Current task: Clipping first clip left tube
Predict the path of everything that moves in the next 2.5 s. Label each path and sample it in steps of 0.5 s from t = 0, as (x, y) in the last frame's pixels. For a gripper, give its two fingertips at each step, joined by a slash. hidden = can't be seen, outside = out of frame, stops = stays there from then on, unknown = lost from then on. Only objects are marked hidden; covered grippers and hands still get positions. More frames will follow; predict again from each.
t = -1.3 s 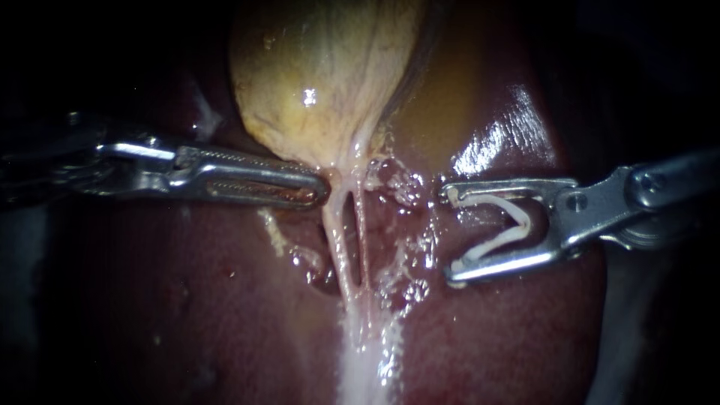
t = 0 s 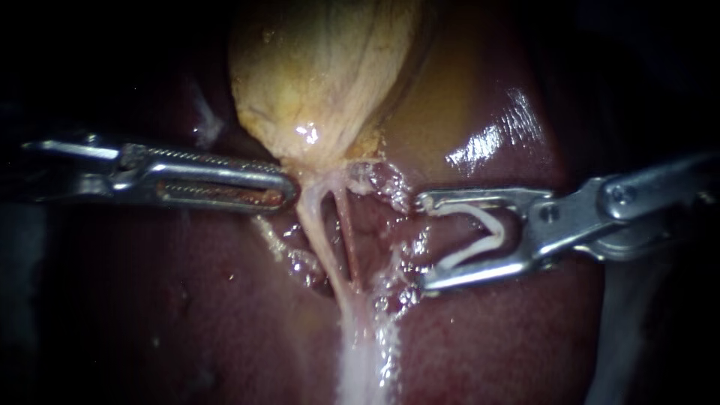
white surgical clip: (464, 239) (394, 262) (356, 278) (344, 289) (333, 300) (324, 308)
right gripper: (415, 201)/(419, 283) (350, 227)/(347, 307) (322, 243)/(312, 321) (309, 265)/(300, 321) (296, 286)/(289, 321) (286, 304)/(280, 321)

